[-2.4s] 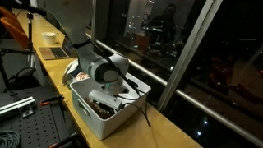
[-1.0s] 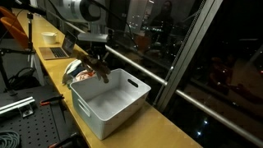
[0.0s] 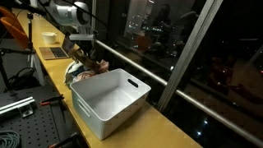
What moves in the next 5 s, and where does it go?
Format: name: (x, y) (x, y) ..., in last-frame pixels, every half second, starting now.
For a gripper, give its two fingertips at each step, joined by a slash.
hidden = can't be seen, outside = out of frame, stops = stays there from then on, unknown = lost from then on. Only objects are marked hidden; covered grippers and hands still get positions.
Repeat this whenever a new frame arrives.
brown plush animal: (85, 61) (87, 64) (88, 67) (86, 69) (86, 69) (86, 69) (86, 69) (86, 69) (86, 69) (86, 69) (85, 67)
gripper: (89, 62)/(88, 62) (95, 65)/(93, 65) (98, 60)/(91, 60) (104, 51)/(91, 51) (124, 54)/(108, 53) (122, 50)/(107, 48) (122, 49)/(107, 48) (122, 49)/(107, 48) (122, 49)/(107, 48) (117, 55)/(102, 53) (103, 68)/(91, 66)

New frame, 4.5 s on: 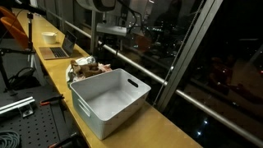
brown plush animal: (86, 69) (85, 67) (83, 65) (84, 65) (83, 64) (81, 63) (78, 65) (59, 94) stops
peach printed shirt: (91, 75) (91, 74) (90, 73) (89, 74) (88, 73) (87, 72) (88, 71) (87, 64) (93, 57) (112, 54) (131, 58)
grey and navy garment: (81, 69) (80, 70) (79, 71) (79, 72) (79, 71) (78, 68) (78, 65) (82, 57) (91, 48) (110, 33) (117, 24)
gripper: (116, 56)/(102, 54) (102, 68)/(90, 66) (96, 67)/(86, 64) (94, 73)/(87, 71) (90, 71)/(88, 71) (86, 67)/(86, 67) (86, 61)/(86, 61) (88, 49)/(88, 49) (99, 38)/(99, 38) (123, 20)/(123, 20) outside

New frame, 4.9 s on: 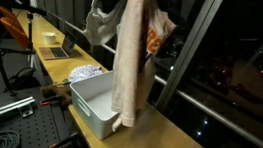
peach printed shirt: (137, 58) (116, 58) (114, 70) (113, 83) (114, 106) stops
grey and navy garment: (120, 21) (110, 32) (107, 51) (104, 70) (104, 93) stops
gripper: outside (122, 14)/(122, 14) (120, 29)/(120, 29) (118, 46)/(115, 45) (126, 67)/(113, 64) (110, 65)/(97, 62) (100, 68)/(87, 65) (96, 67)/(84, 64) (94, 74)/(84, 72) (95, 79)/(85, 76) (95, 79)/(89, 77)

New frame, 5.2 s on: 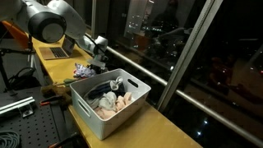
purple checkered garment: (88, 72) (89, 71) (92, 69) (95, 63) (98, 51) (101, 36) (110, 49) (116, 46) (121, 72) (116, 83) (110, 92)
gripper: (94, 78)/(91, 77) (93, 73)/(93, 73) (96, 65)/(96, 65) (98, 57)/(98, 57) (101, 39)/(101, 39) outside outside (127, 15)/(127, 15) (130, 52)/(130, 52) (122, 63)/(122, 63) (123, 61)/(114, 59)

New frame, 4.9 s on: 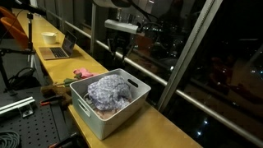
red plush toy with green leaves: (74, 81) (74, 81) (74, 81) (74, 81) (74, 81) (78, 80) (87, 72) (98, 65) (111, 66) (115, 84) (109, 110)
gripper: (122, 62)/(115, 60) (114, 59)/(100, 55) (98, 66)/(85, 64) (95, 74)/(83, 71) (94, 81)/(82, 78) (92, 85)/(85, 83) (92, 77)/(90, 76) (102, 61)/(100, 61) (118, 65)/(116, 64) (123, 73)/(118, 73) (121, 69)/(108, 68)

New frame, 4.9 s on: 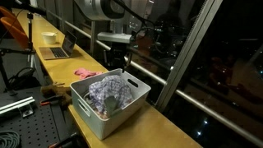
brown plush animal: (59, 94) (59, 94) (59, 94) (59, 94) (59, 94) (59, 94) (60, 94) (62, 91) (71, 81) (81, 71) (87, 62)
red plush toy with green leaves: (110, 109) (108, 113) (107, 115) stops
gripper: (123, 73)/(112, 71) (108, 63)/(94, 62) (90, 59)/(77, 58) (83, 69)/(69, 67) (80, 81)/(66, 78) (80, 87)/(67, 83) (80, 90)/(67, 86) (77, 91)/(71, 89) (79, 85)/(78, 85) (88, 69)/(87, 69) (94, 57)/(93, 57)

